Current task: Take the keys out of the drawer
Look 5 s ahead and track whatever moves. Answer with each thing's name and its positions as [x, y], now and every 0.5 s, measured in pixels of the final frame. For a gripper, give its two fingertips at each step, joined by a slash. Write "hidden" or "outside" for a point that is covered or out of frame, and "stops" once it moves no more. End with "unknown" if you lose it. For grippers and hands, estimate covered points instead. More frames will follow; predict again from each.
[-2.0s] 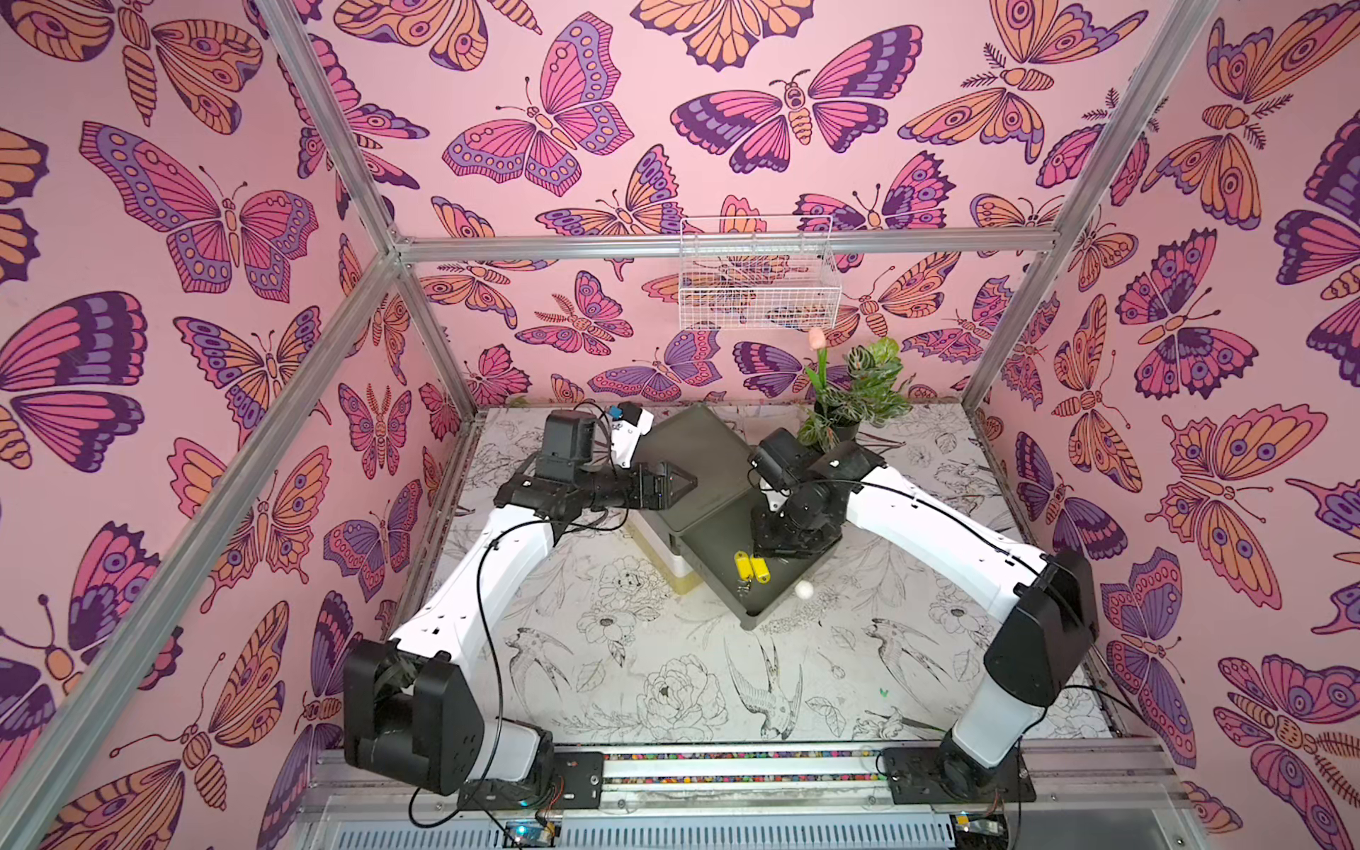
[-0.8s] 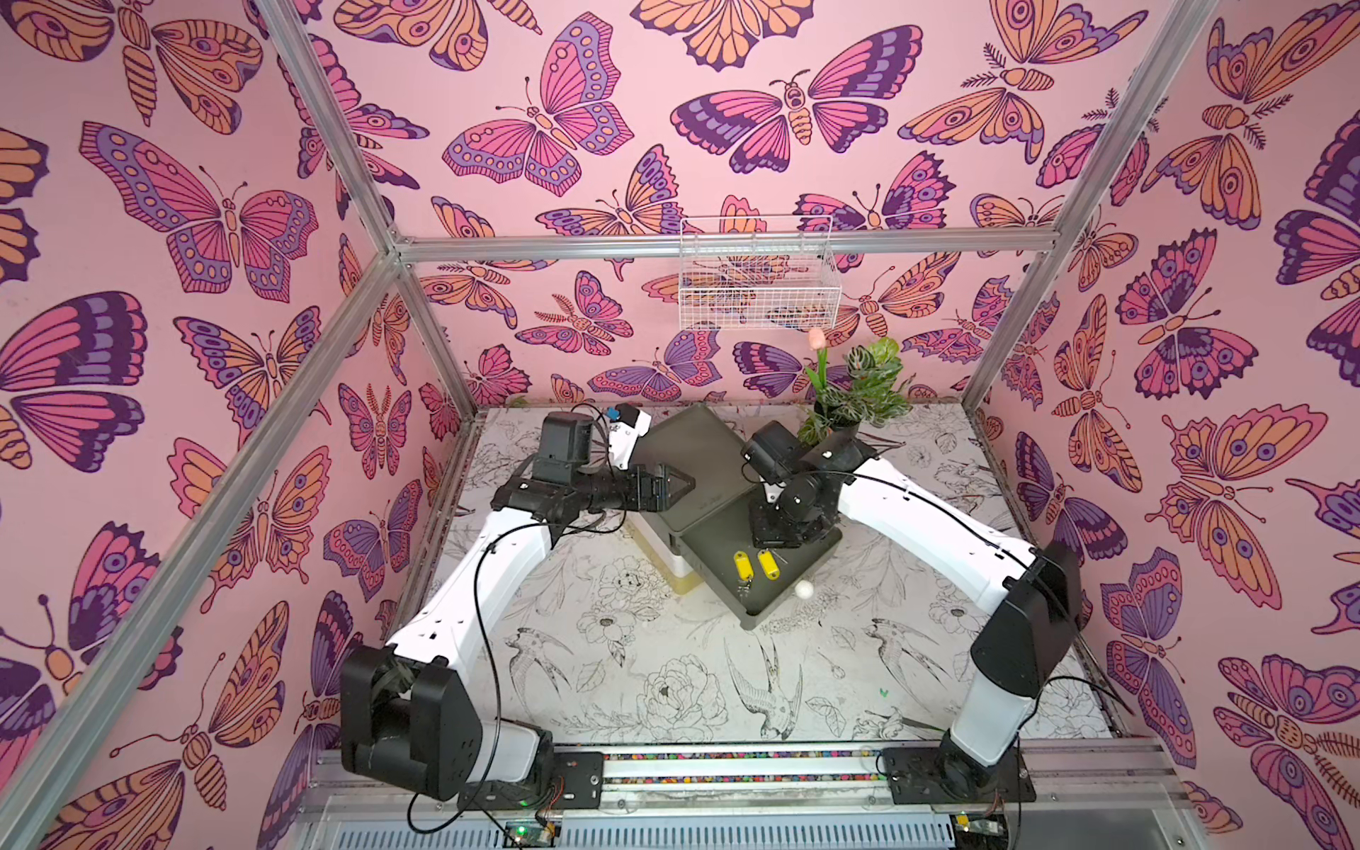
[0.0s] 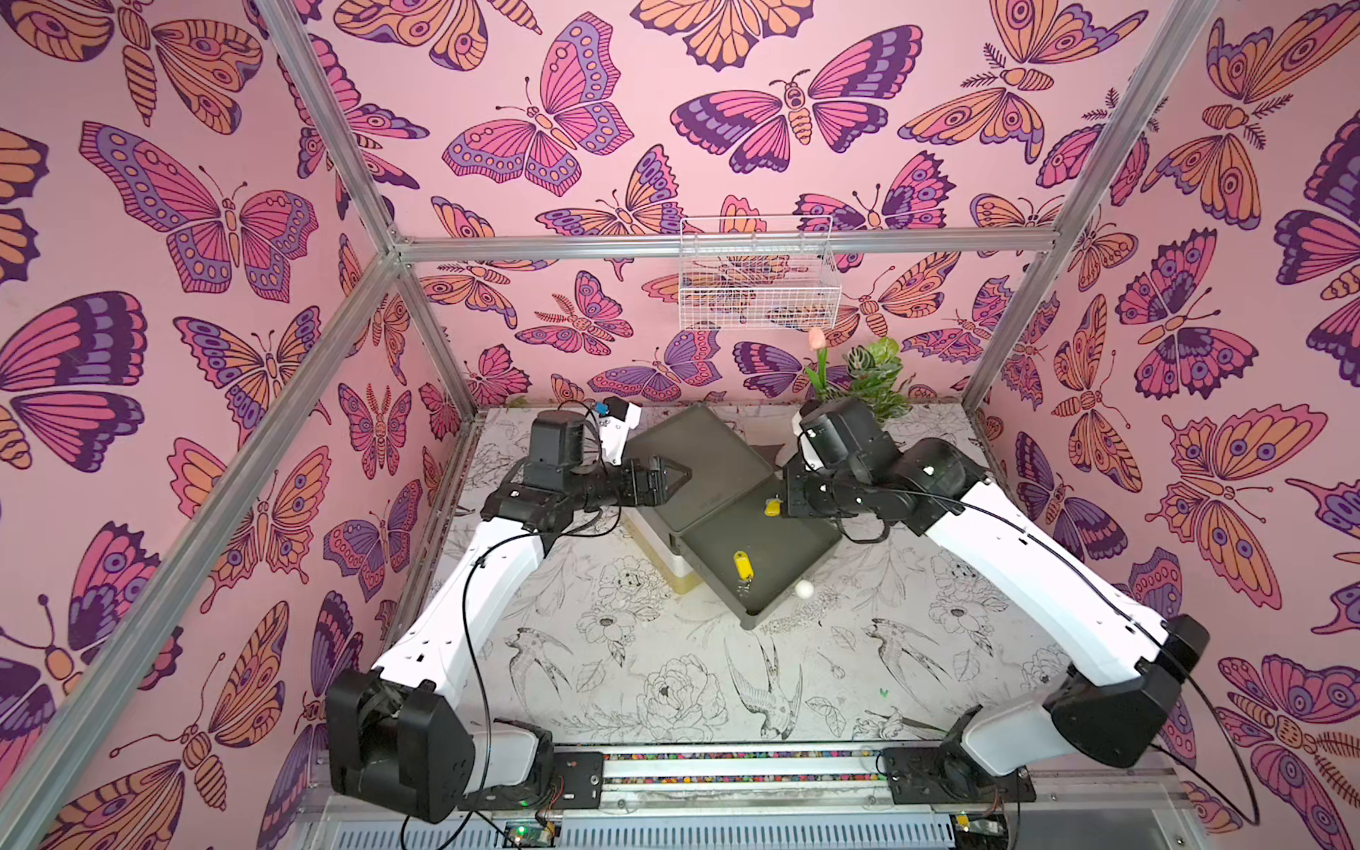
key with yellow tag: [773, 506] [810, 497] [872, 508] [892, 531] [889, 547] [879, 554] [870, 563] [872, 575] [875, 581] [876, 582] [871, 572]
robot's left gripper: [653, 473]/[690, 473] [670, 459]/[706, 468] [718, 480]/[753, 493] [753, 501]/[788, 516] [774, 514]/[809, 532] [779, 520]/[814, 539] stops
robot's right gripper: [781, 494]/[782, 494] [817, 480]/[819, 480] [883, 493]/[885, 493] [902, 519]/[903, 520] [897, 534]/[898, 535] [888, 538]/[889, 538] [876, 549]/[877, 550] [879, 565]/[880, 566] [885, 567]/[886, 567] [883, 569]/[883, 570] [878, 558]/[878, 559]

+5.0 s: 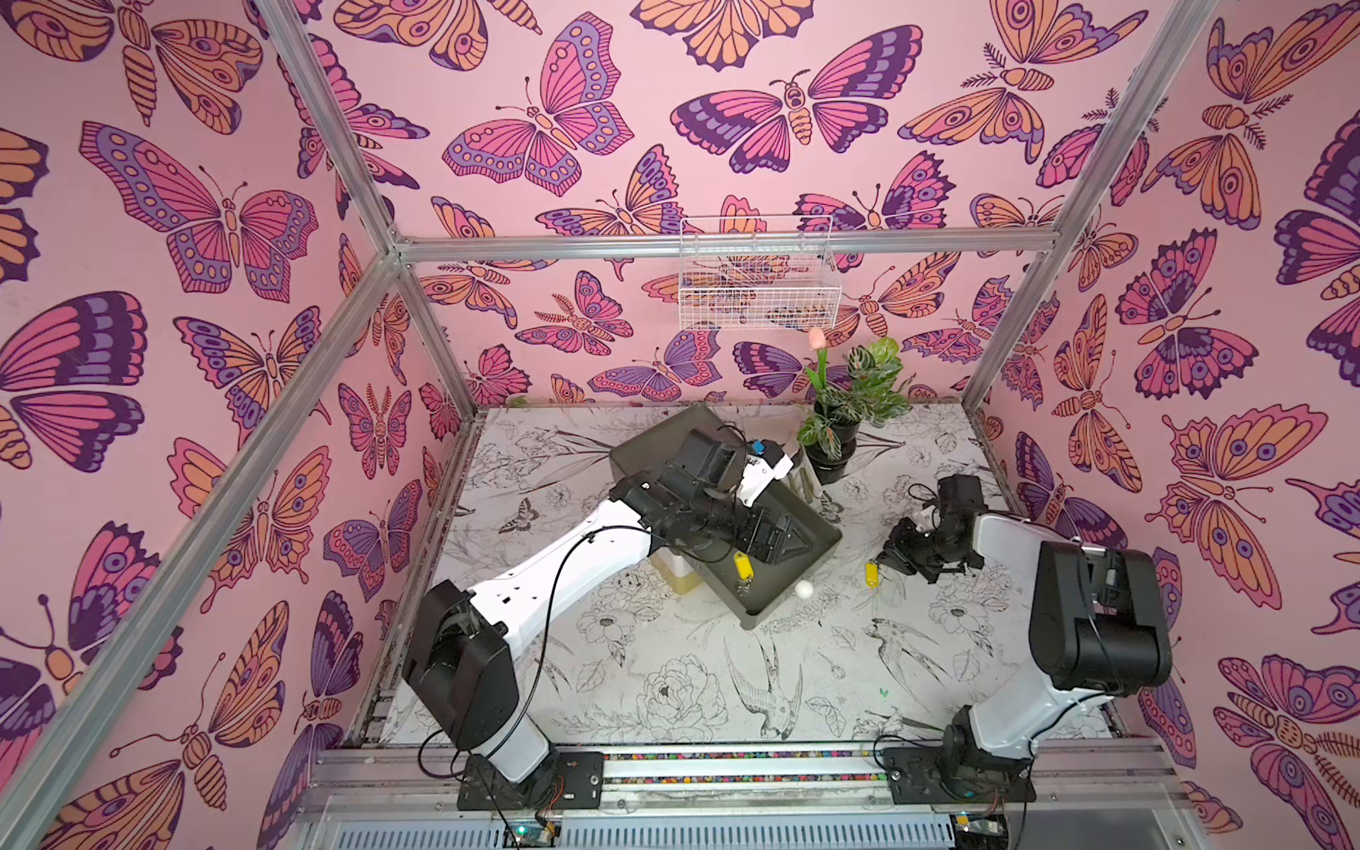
robot's left gripper: [773, 528]/[812, 548] [772, 530]/[810, 551] [770, 526]/[810, 548] [764, 511]/[805, 535] [711, 476]/[758, 502] [670, 477]/[718, 492] [659, 491]/[706, 497] stops
robot's right gripper: [878, 558]/[878, 559] [874, 554]/[875, 555] [872, 548]/[880, 556] [883, 521]/[897, 536] [860, 476]/[881, 487] [760, 518]/[786, 518] [735, 567]/[761, 561] [739, 579]/[765, 573] [736, 581]/[755, 577] stops

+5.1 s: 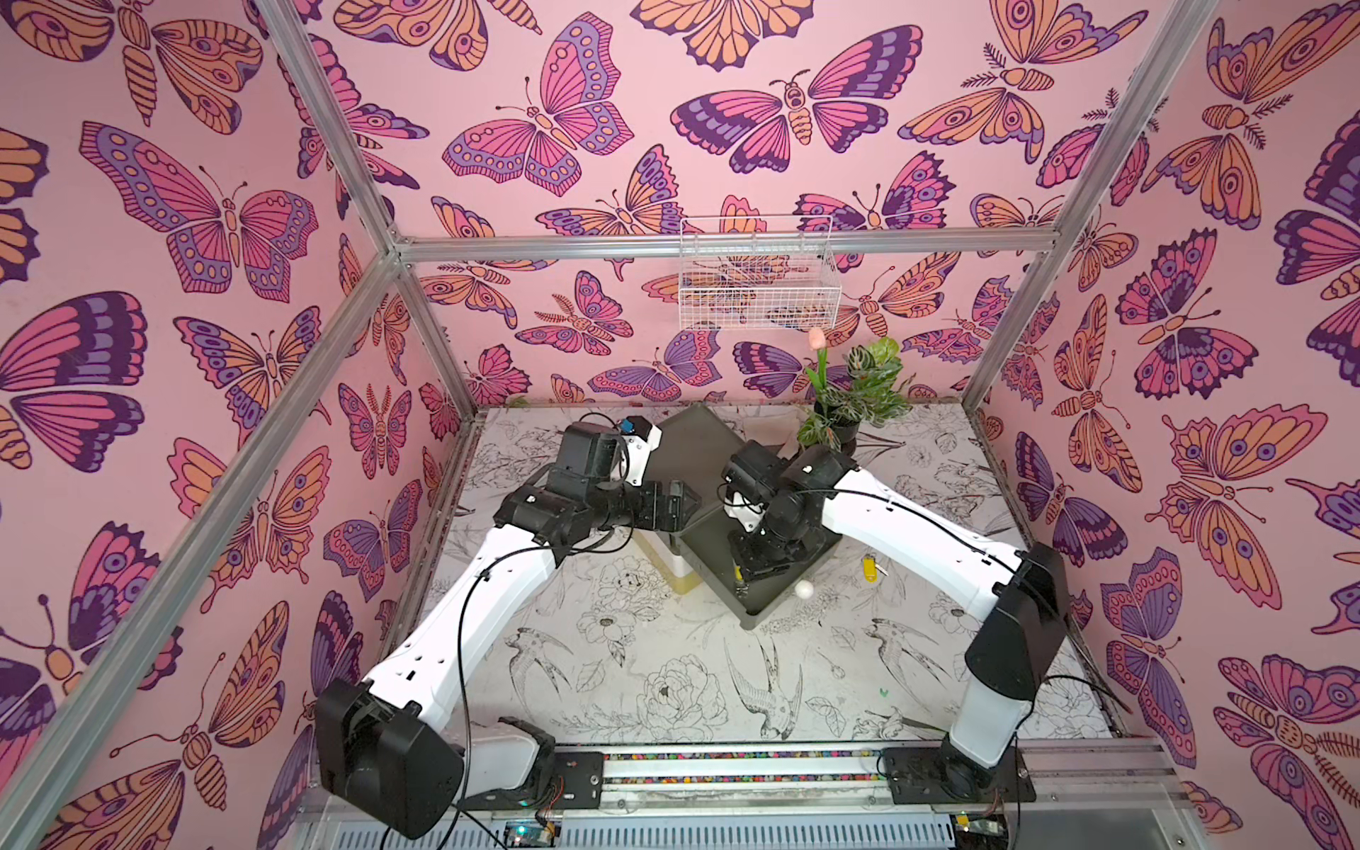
key with yellow tag: [739, 572] [744, 565] [746, 552] [752, 538] [759, 506] [818, 467] [890, 480] [907, 512] [913, 542] [912, 565] [897, 571]
robot's left gripper: [651, 496]/[699, 502] [651, 496]/[699, 501] [651, 496]/[699, 501] [651, 493]/[698, 500] [670, 487]/[711, 500] [719, 501]/[755, 529] [740, 502]/[776, 535] [764, 519]/[800, 552] [801, 534]/[840, 564] [837, 559]/[876, 593] [836, 560]/[875, 594]
robot's right gripper: [743, 580]/[746, 580] [747, 564]/[749, 563] [754, 552]/[755, 551] [758, 531]/[759, 531] [766, 488]/[768, 488] [822, 449]/[824, 449] [901, 464]/[903, 464] [922, 497]/[923, 498] [924, 530]/[925, 531] [915, 554]/[916, 555] [900, 563]/[901, 564]

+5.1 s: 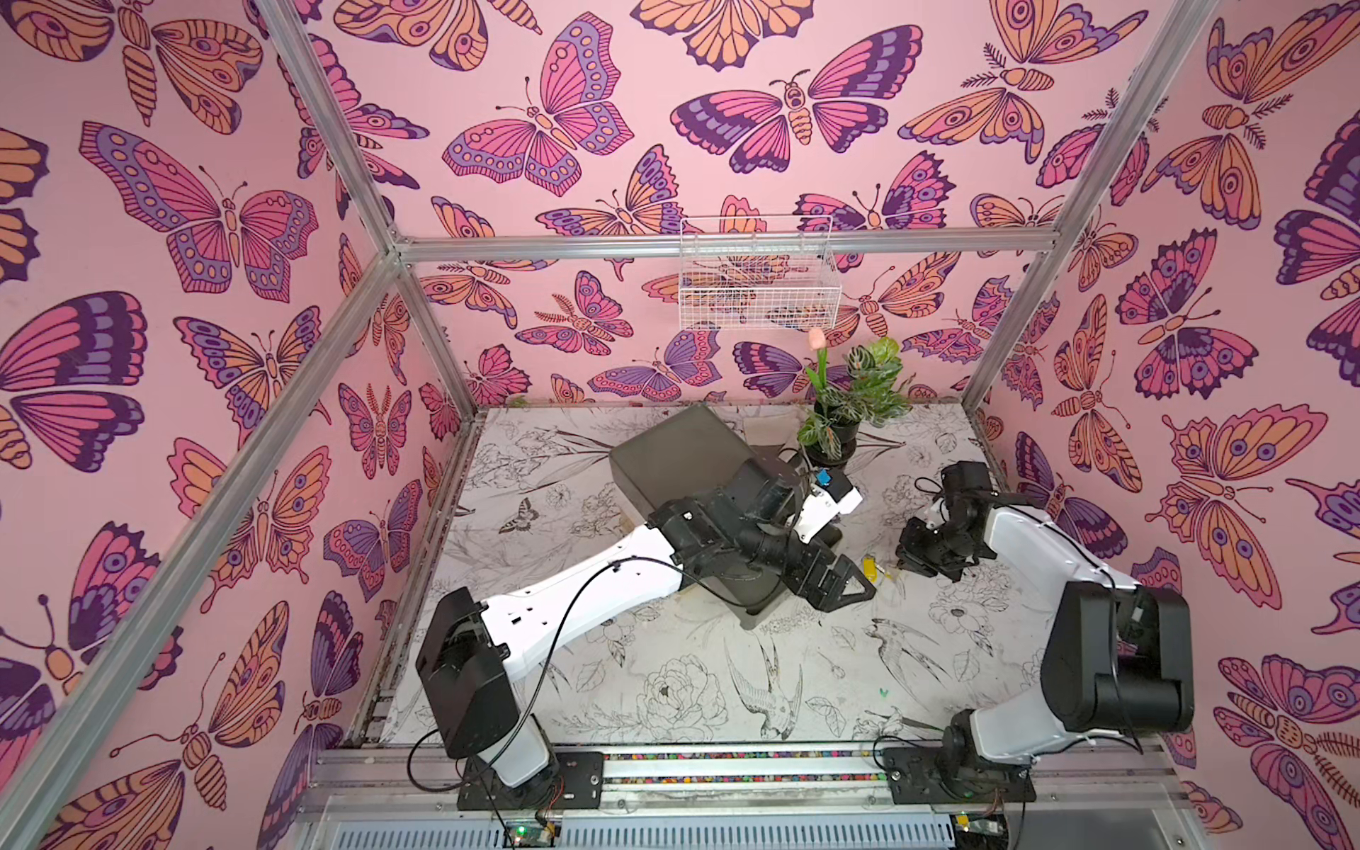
dark gray drawer with white knob: [757, 546] [757, 546] [757, 546] [757, 546] [757, 546] [757, 546] [757, 546] [757, 546] [754, 544] [743, 534] [732, 522]
robot's left gripper: [834, 560]/[874, 595] [829, 561]/[868, 597] [822, 560]/[863, 597] [810, 559]/[851, 598] [765, 537]/[809, 576] [702, 519]/[751, 545] [668, 494]/[716, 502] [670, 484]/[714, 486] [673, 485]/[716, 488] stops
robot's right gripper: [898, 564]/[899, 565] [891, 566]/[892, 567] [888, 564]/[889, 565] [884, 546]/[889, 550] [889, 526]/[905, 537] [875, 540]/[897, 557] [839, 583]/[862, 602] [810, 588]/[831, 608] [793, 585]/[815, 604] [781, 572]/[803, 590] [771, 552]/[792, 570]

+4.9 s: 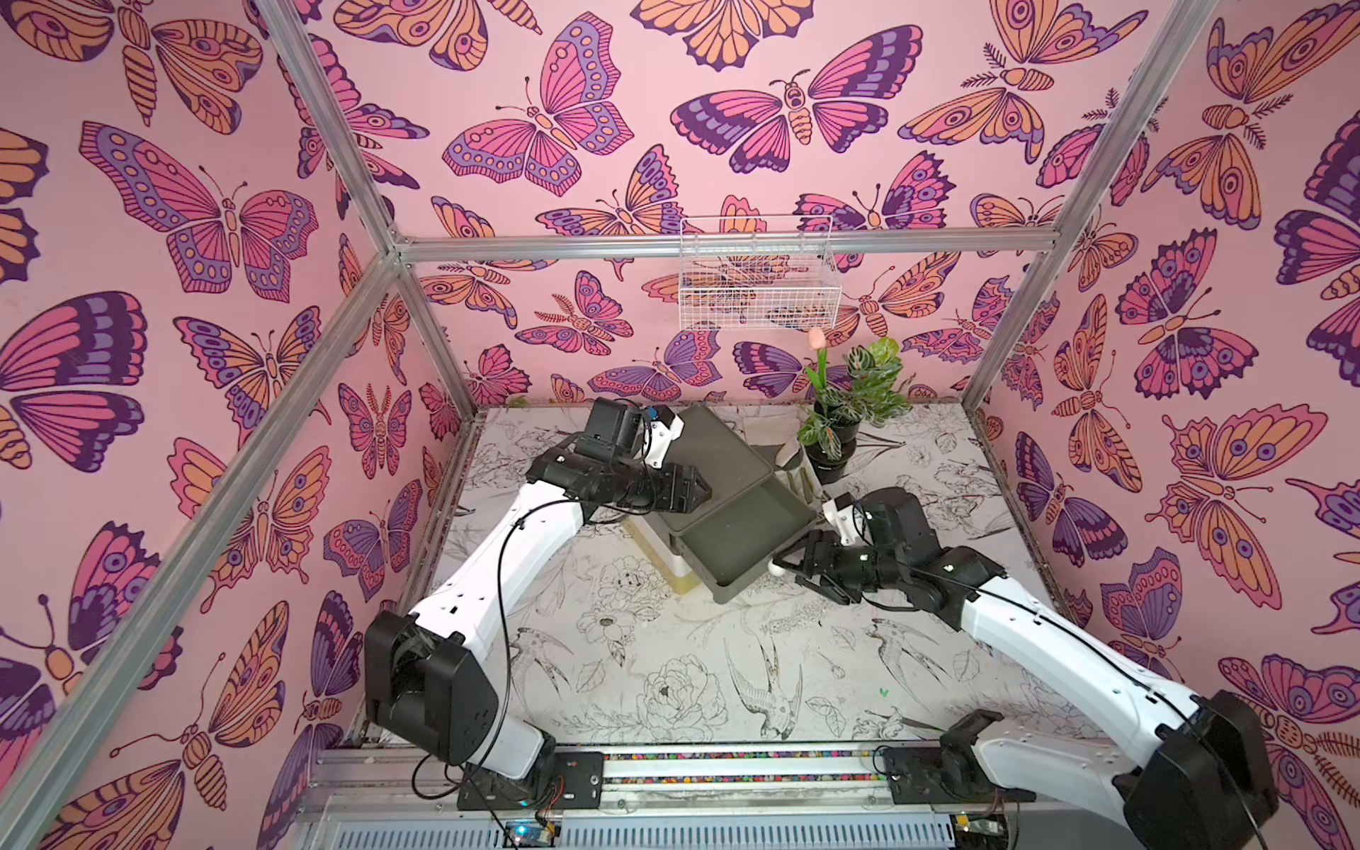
dark gray drawer with white knob: [735, 525] [725, 514] [715, 504] [709, 496] [705, 491] stops
robot's right gripper: [774, 559]/[795, 577] [763, 545]/[784, 563] [752, 536]/[772, 553] [742, 528]/[762, 545] [732, 520]/[751, 537] [725, 515]/[743, 532] [729, 517]/[749, 533] [756, 517]/[774, 533] [739, 551]/[755, 567] [721, 543]/[735, 557] [719, 546]/[731, 558]

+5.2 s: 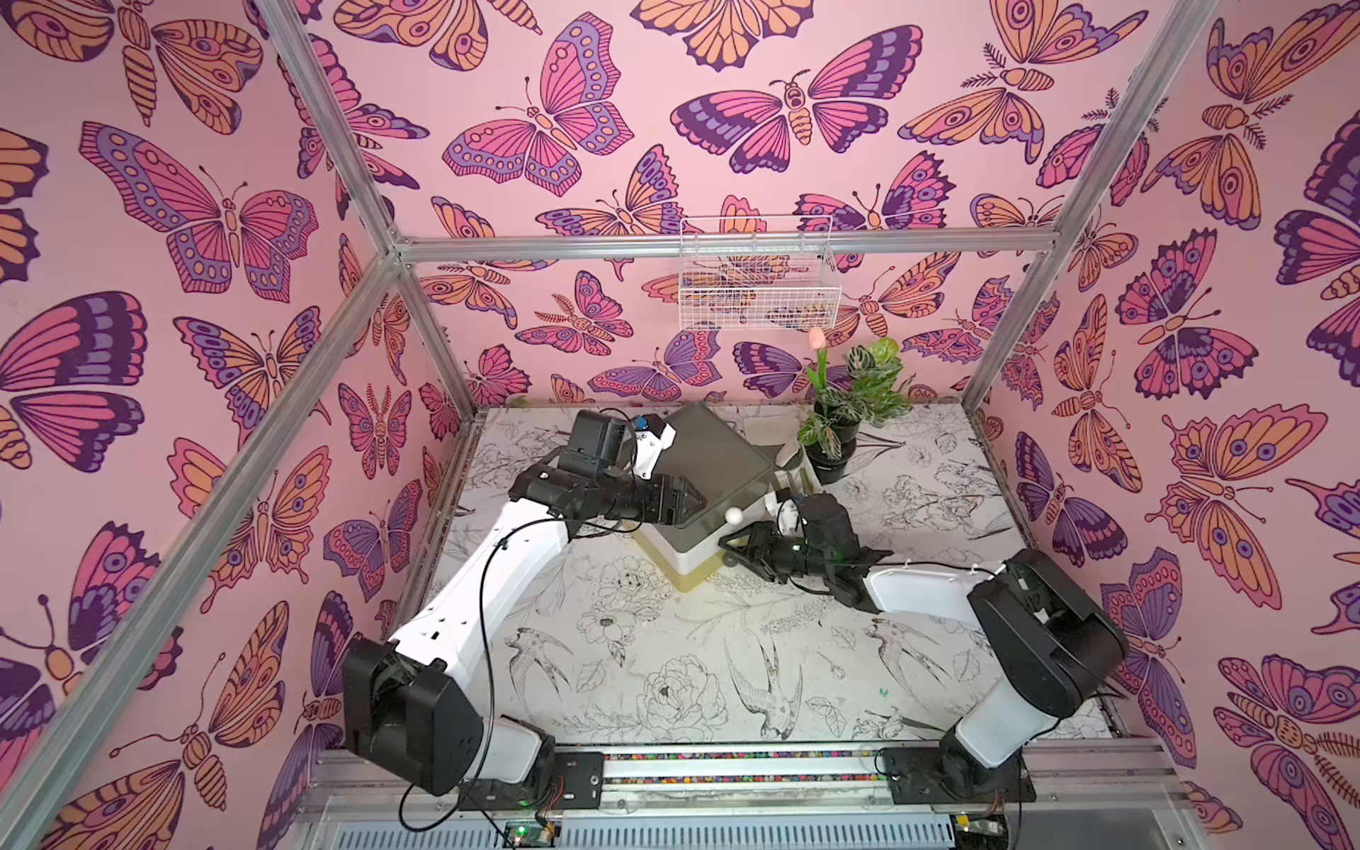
white drawer with yellow knob: [697, 508] [697, 508] [697, 508] [697, 508] [712, 520] [734, 538] [746, 549] [751, 555] stops
key with blue tag: hidden hidden hidden hidden [731, 535] [746, 548] [759, 560] [763, 566] stops
robot's right gripper: [719, 543]/[730, 554] [722, 540]/[731, 550] [726, 538]/[734, 547] [727, 539]/[734, 546] [743, 550]/[749, 557] [772, 572]/[778, 579] [798, 586]/[805, 593] [794, 591]/[801, 597] [799, 596]/[806, 603] [812, 601]/[828, 614] [807, 547]/[835, 555]

